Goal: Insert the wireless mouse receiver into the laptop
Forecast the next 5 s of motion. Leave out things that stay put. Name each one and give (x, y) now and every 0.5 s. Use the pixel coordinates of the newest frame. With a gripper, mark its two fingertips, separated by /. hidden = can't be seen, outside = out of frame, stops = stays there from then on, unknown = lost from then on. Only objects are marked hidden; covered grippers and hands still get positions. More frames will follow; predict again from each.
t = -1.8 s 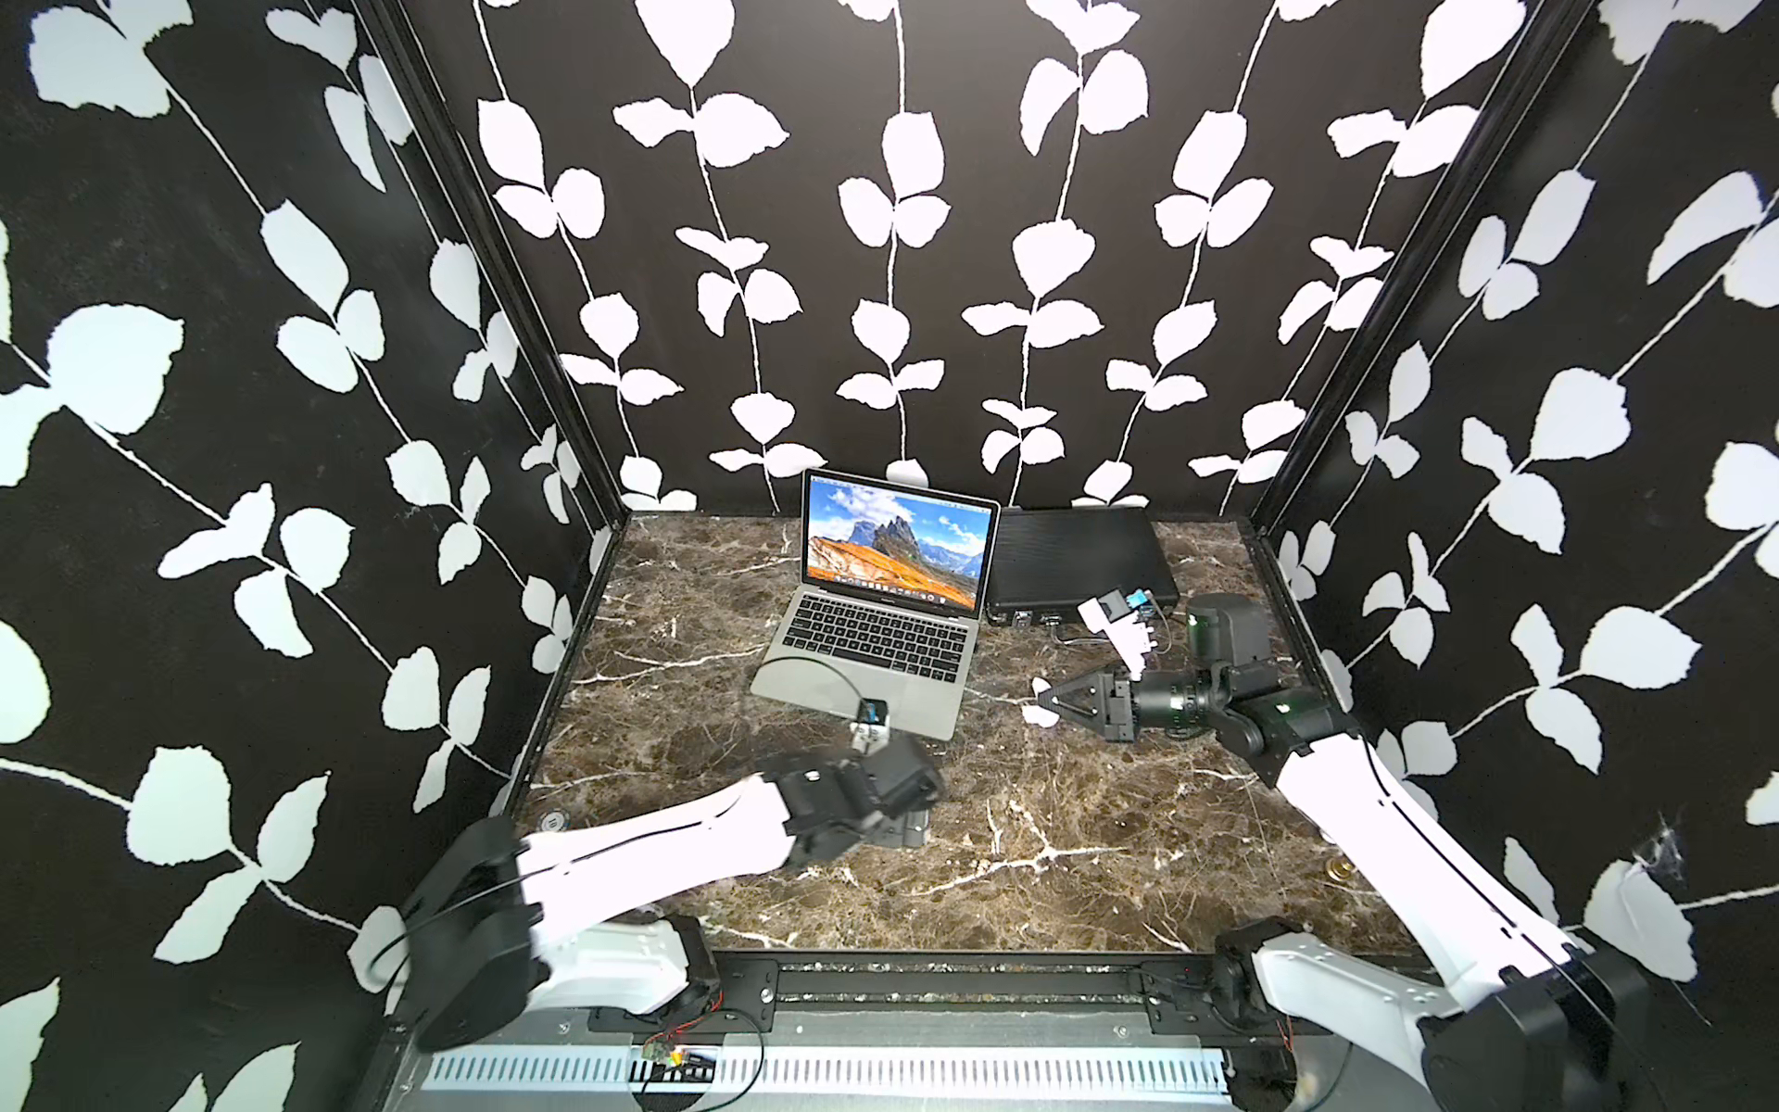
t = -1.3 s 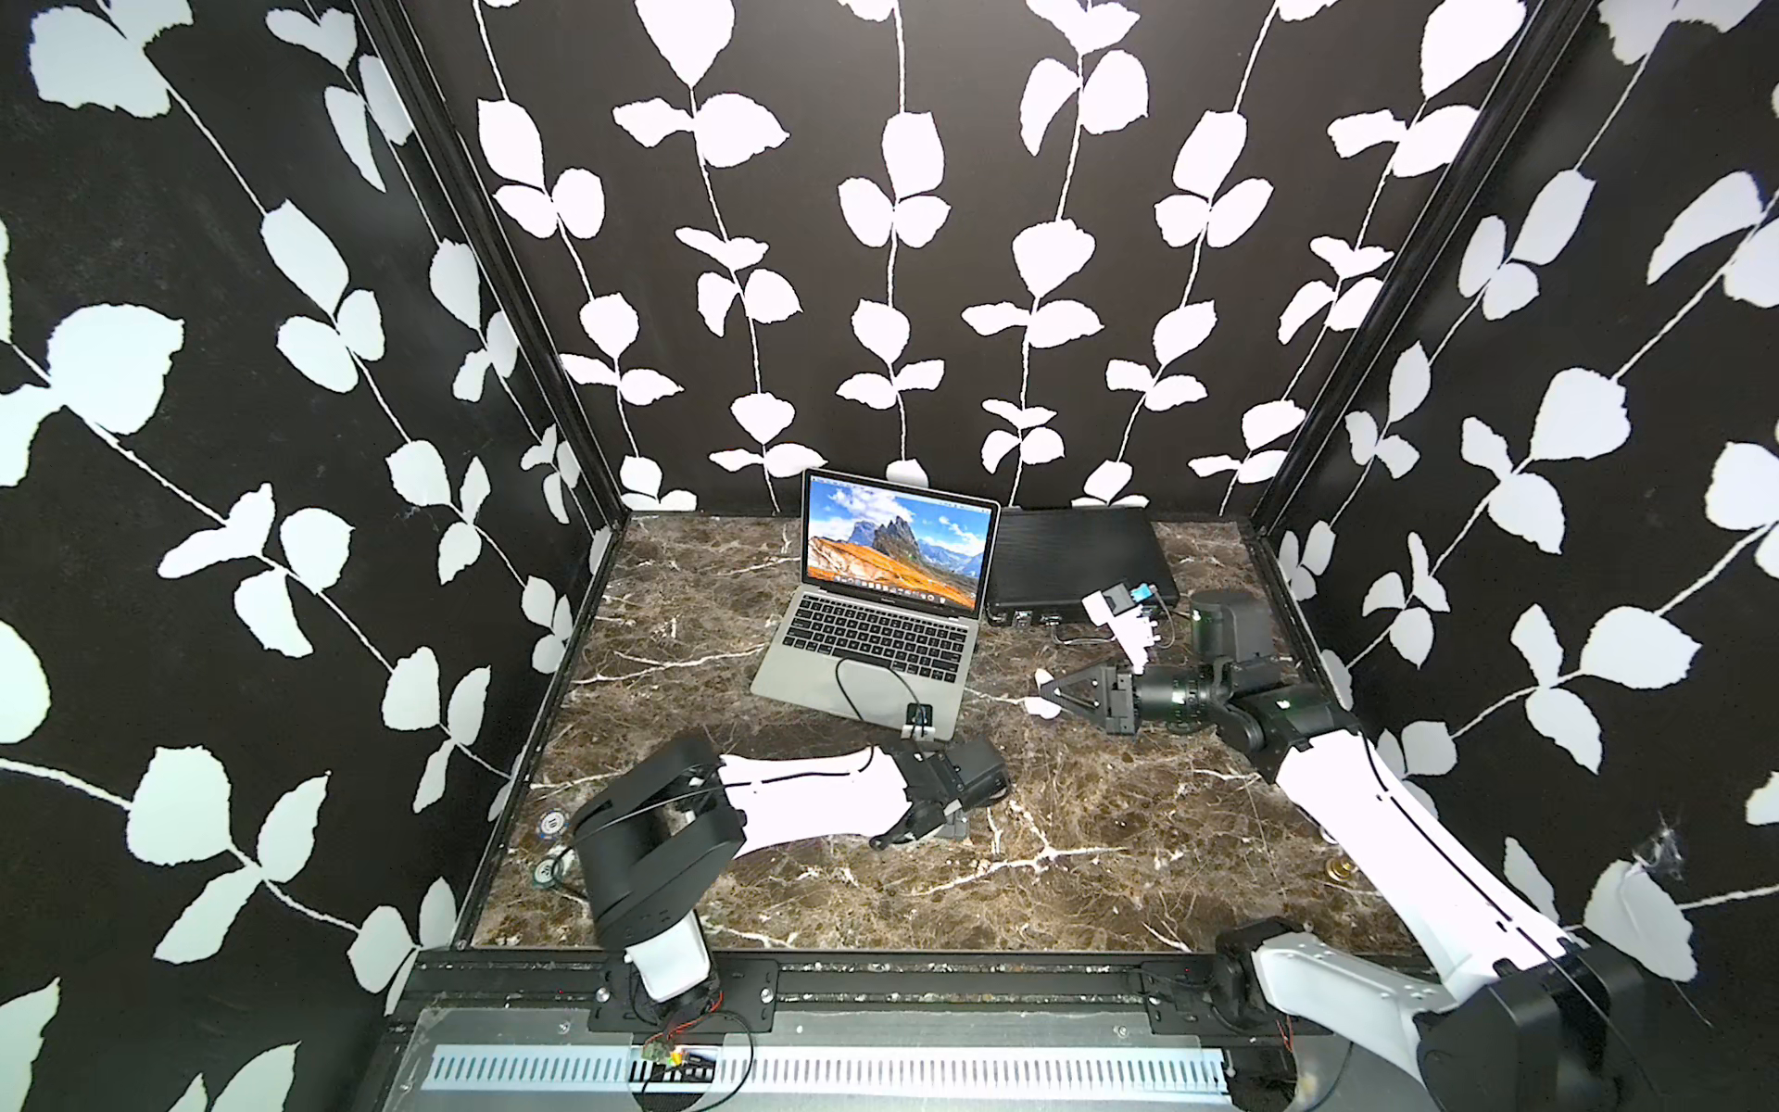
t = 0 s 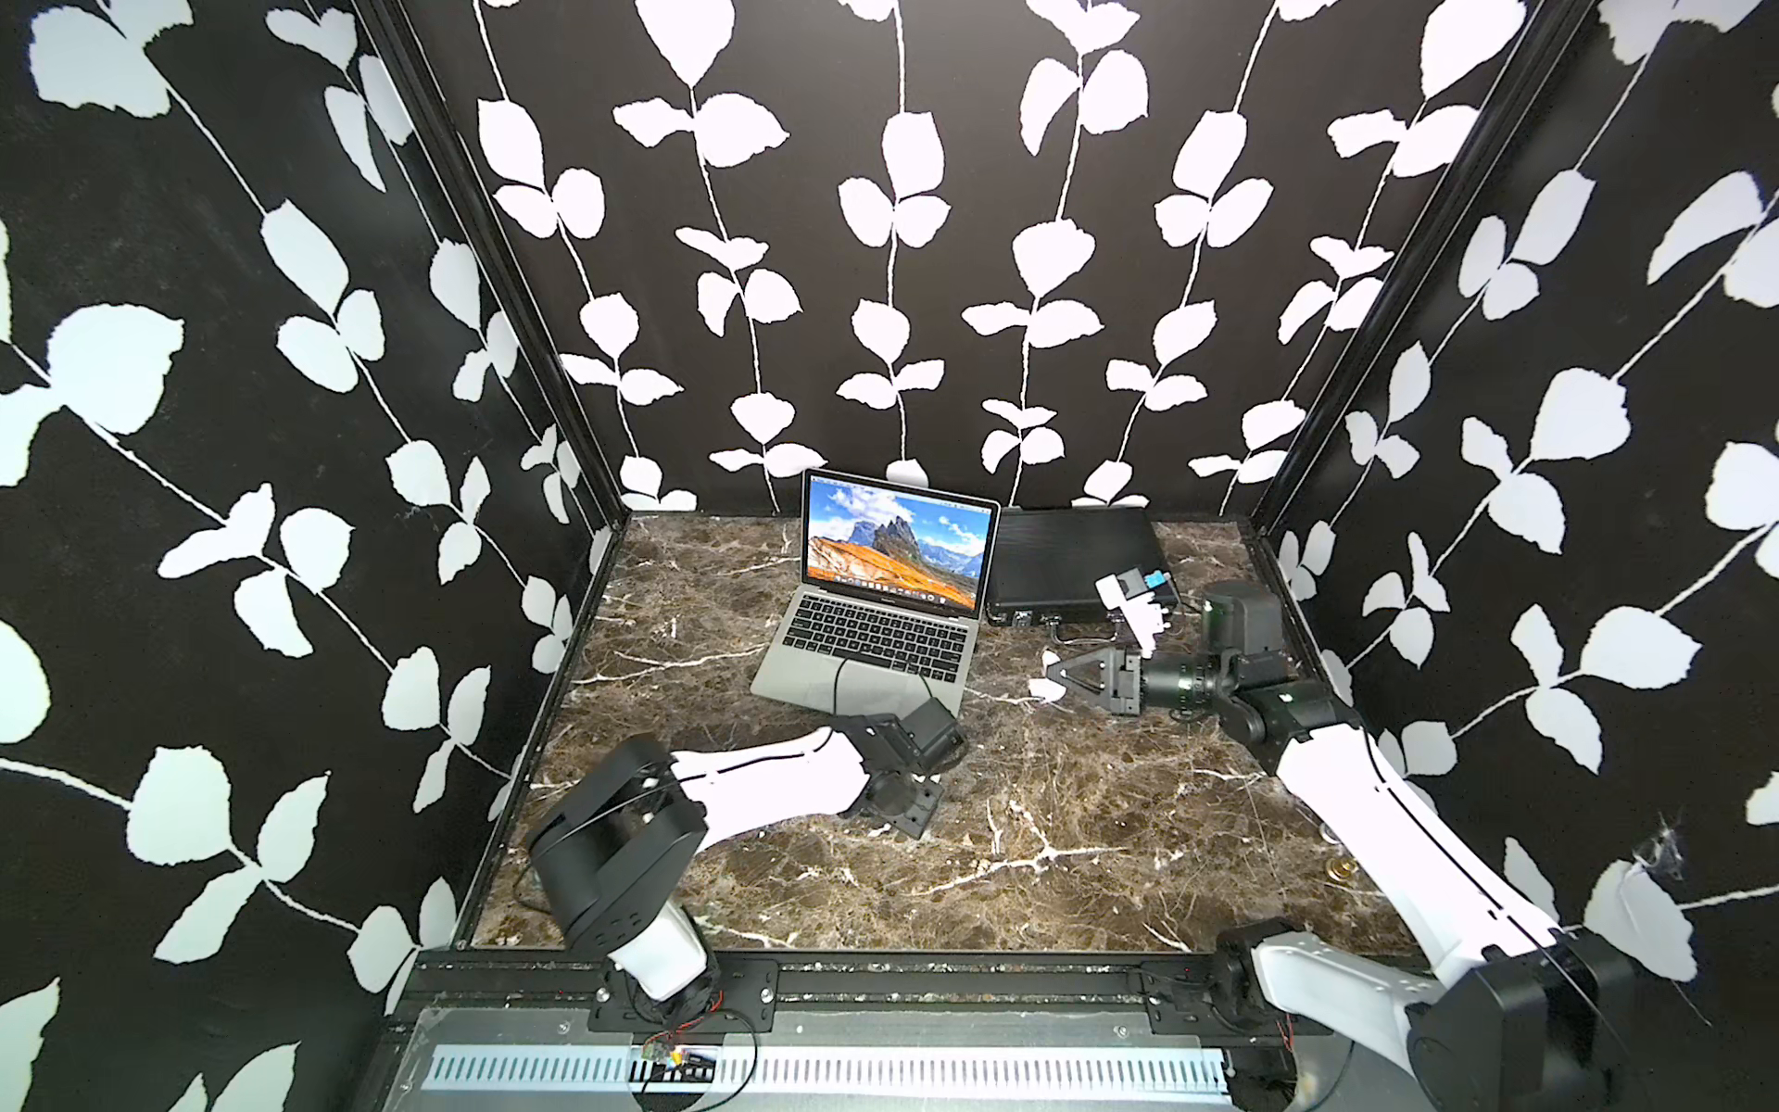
white battery cover: (1045, 689) (1045, 658) (1017, 661) (1002, 659) stops
left gripper: (884, 809)/(926, 823) (934, 733)/(959, 708) (955, 700)/(962, 672) stops
right gripper: (1042, 676)/(1045, 667) (1050, 647)/(1053, 636) (1022, 648)/(1025, 636) (1007, 645)/(1010, 634) stops

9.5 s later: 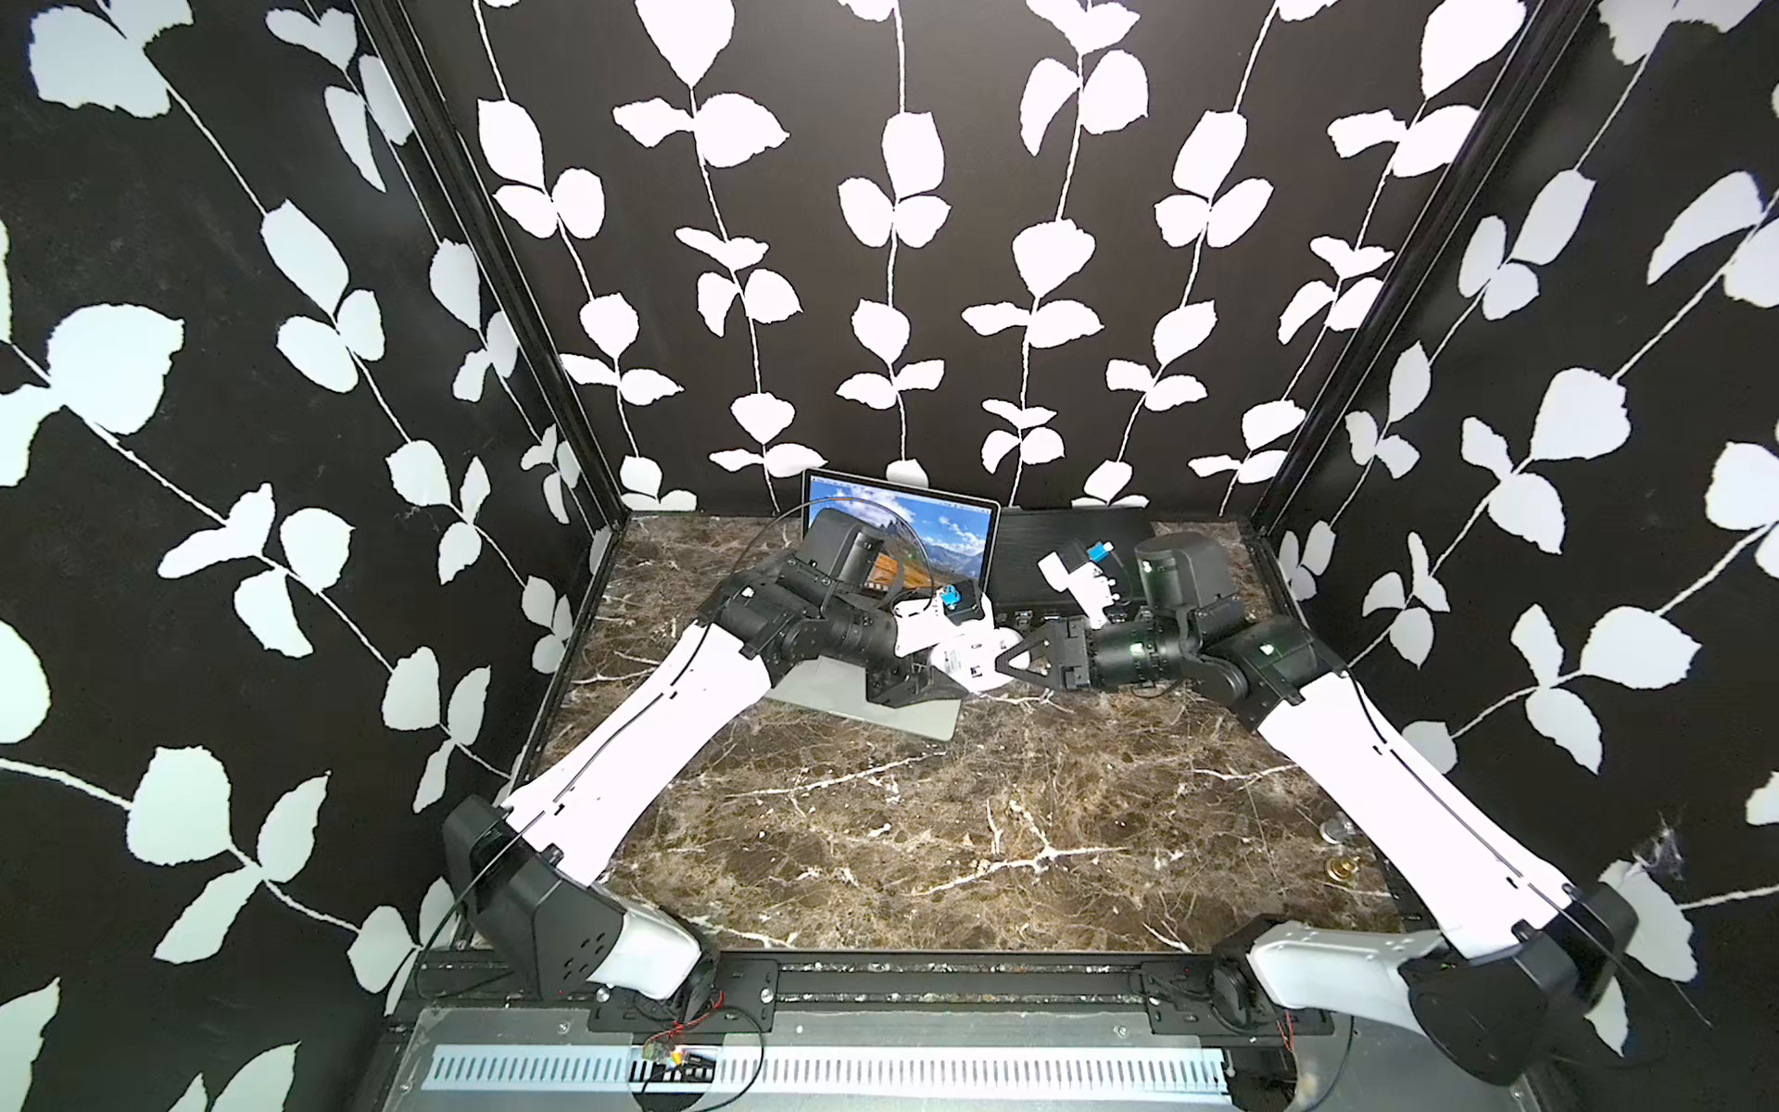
white wireless mouse: (978, 659) (976, 661) (973, 662) (979, 661) (982, 658) (986, 657) (987, 656) (987, 654) (991, 611) (1015, 570) (1025, 580)
left gripper: (967, 689)/(973, 659) (965, 692)/(971, 661) (962, 692)/(970, 662) (970, 689)/(976, 661) (974, 689)/(979, 658) (977, 687)/(983, 657) (978, 687)/(984, 656) (980, 685)/(984, 654) (989, 645)/(975, 620) (1015, 604)/(998, 584) (1015, 614)/(999, 591)
right gripper: (995, 667)/(998, 659) (985, 669)/(987, 661) (975, 670)/(978, 662) (972, 671)/(974, 663) (1021, 652)/(1024, 644) (1027, 647)/(1030, 638) (1028, 647)/(1031, 638) (1023, 644)/(1026, 636) (1038, 628)/(1038, 619) (1015, 617)/(1022, 606) (1025, 580)/(1045, 576)

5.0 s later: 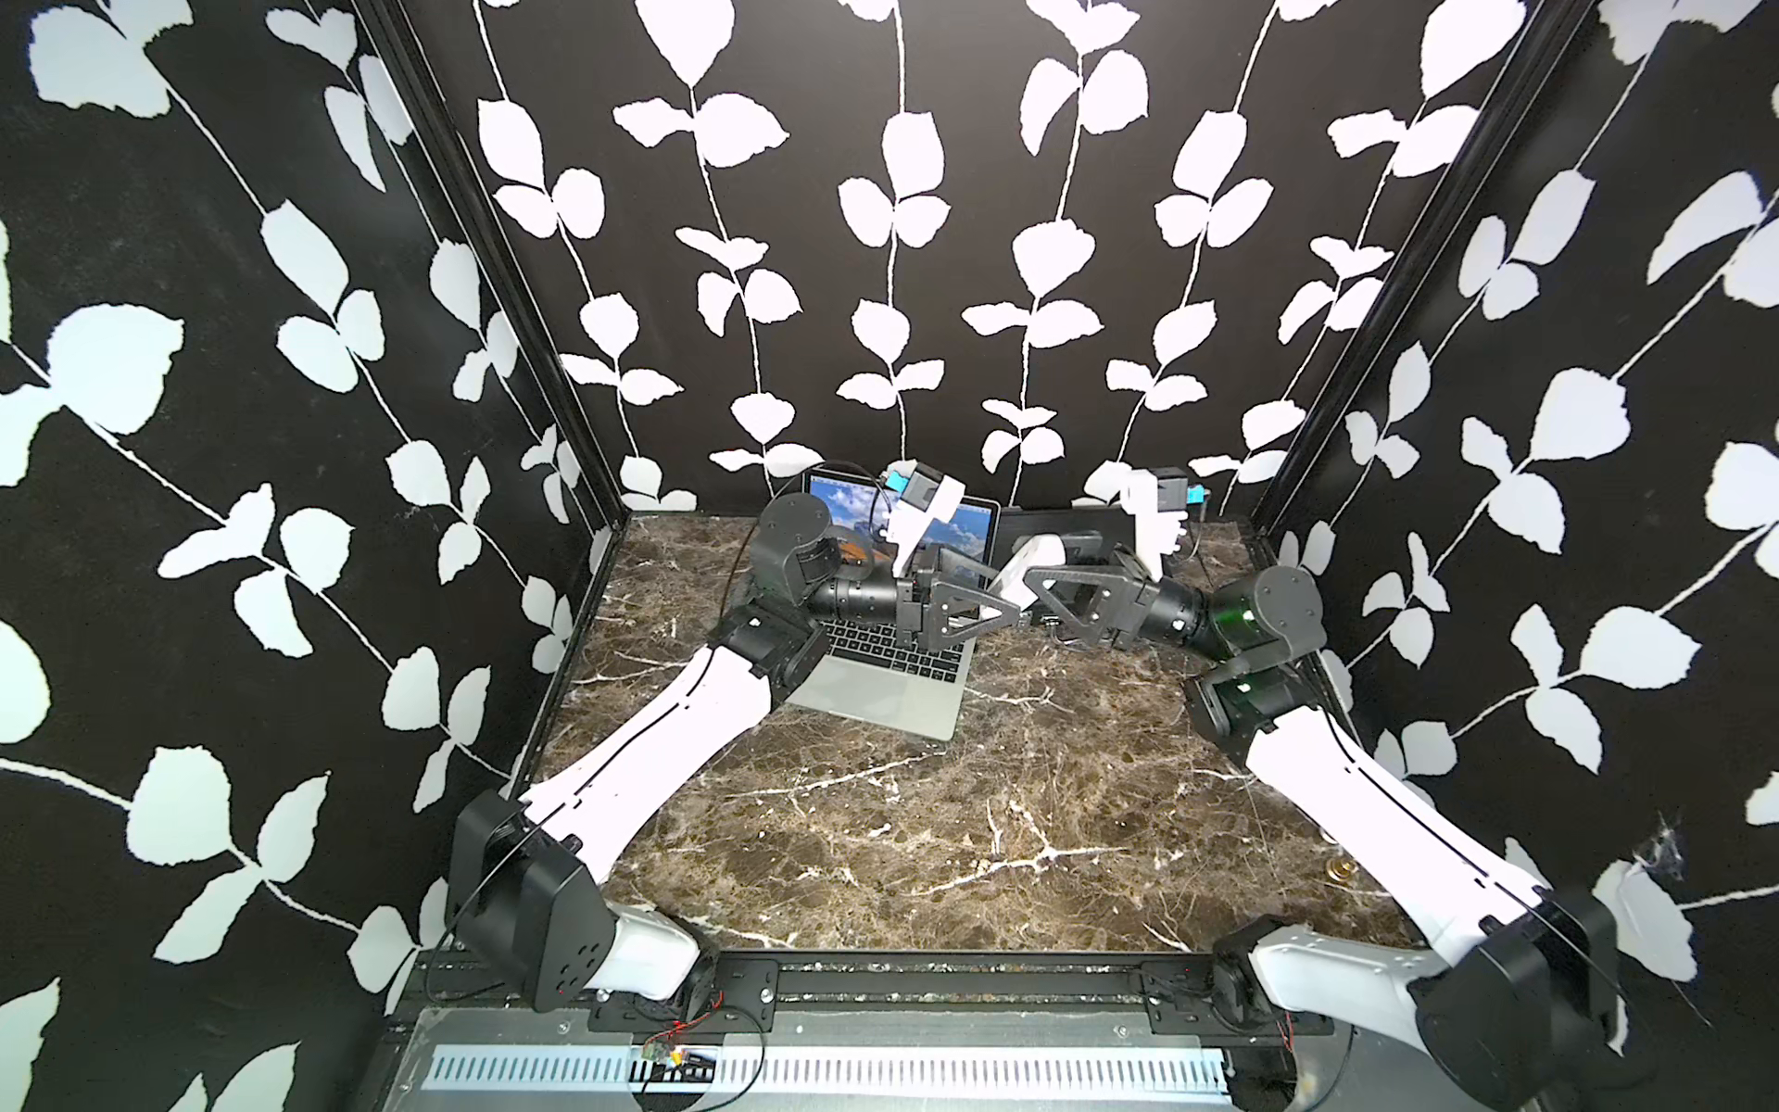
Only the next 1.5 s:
white wireless mouse: (1026, 575) (1021, 644) (1032, 727) (1033, 744)
left gripper: (1020, 612)/(1004, 589) (941, 645)/(942, 618) (836, 694)/(840, 654) (794, 709)/(799, 666)
right gripper: (1026, 575)/(1045, 573) (1008, 637)/(1036, 630) (1012, 723)/(1052, 714) (1012, 734)/(1057, 727)

